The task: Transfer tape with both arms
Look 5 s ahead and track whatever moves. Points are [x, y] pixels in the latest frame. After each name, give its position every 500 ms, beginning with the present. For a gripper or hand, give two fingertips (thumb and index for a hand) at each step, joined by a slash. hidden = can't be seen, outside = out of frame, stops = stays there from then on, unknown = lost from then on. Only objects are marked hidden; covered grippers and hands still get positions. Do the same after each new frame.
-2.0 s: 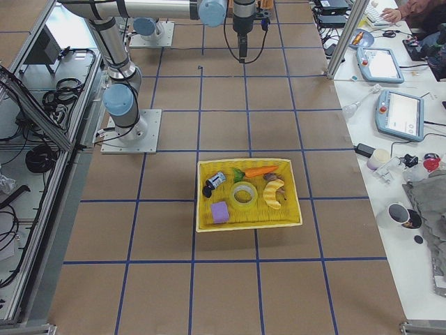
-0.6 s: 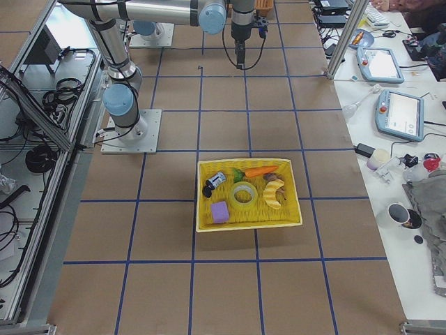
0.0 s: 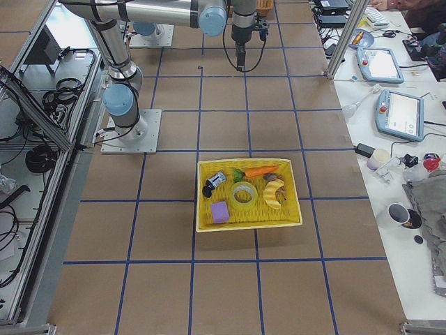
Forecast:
robot's right gripper: [238, 56]/[239, 70] [240, 58]/[240, 72] [240, 58]/[241, 72] [240, 58]/[241, 72] [246, 61]/[247, 75] [256, 74]/[255, 89] [261, 116]/[256, 133] [260, 143]/[252, 160] [258, 166]/[251, 182] [257, 176]/[249, 192] [253, 178]/[246, 192]

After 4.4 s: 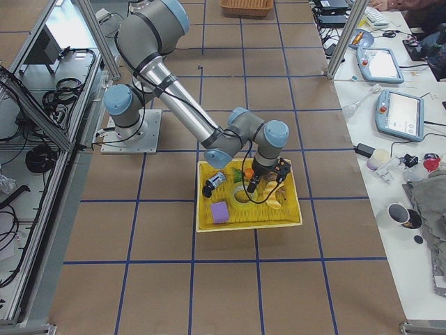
yellow tape roll: [243, 195] [244, 195] [246, 194] [247, 188] [253, 149] [259, 110] [261, 80] [254, 74] [249, 71] stops
robot's right gripper: [258, 176]/[250, 191] [254, 178]/[246, 192] [249, 186]/[246, 190] [252, 178]/[250, 182] [269, 122]/[267, 126] [274, 84]/[272, 87] [265, 70]/[263, 72] [256, 64]/[254, 66] [255, 61]/[252, 64] [266, 53]/[258, 64] [270, 49]/[266, 63]

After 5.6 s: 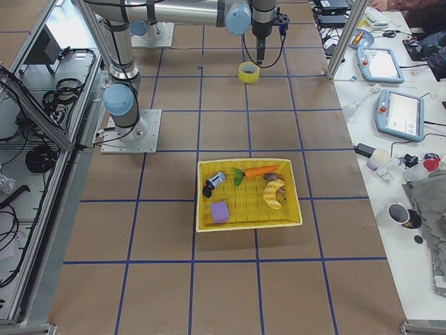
yellow tape roll: [249, 73] [249, 73] [249, 73] [249, 73] [249, 73] [251, 65] [256, 46] [260, 31] hidden hidden hidden
human hand: [374, 8]/[369, 5] [374, 8]/[369, 5] [374, 8]/[369, 5] [374, 8]/[369, 5] [374, 8]/[369, 5] [375, 8]/[369, 5] [376, 8]/[371, 5] [377, 8]/[372, 5] [377, 8]/[372, 5] [390, 6]/[385, 5] [407, 3]/[403, 5]
robot's left gripper: [253, 27]/[256, 34] [249, 37]/[252, 45] [249, 42]/[252, 50] [250, 50]/[252, 57] [252, 59]/[254, 66] [252, 65]/[253, 69] [254, 56]/[255, 58] [258, 20]/[258, 22] outside outside outside

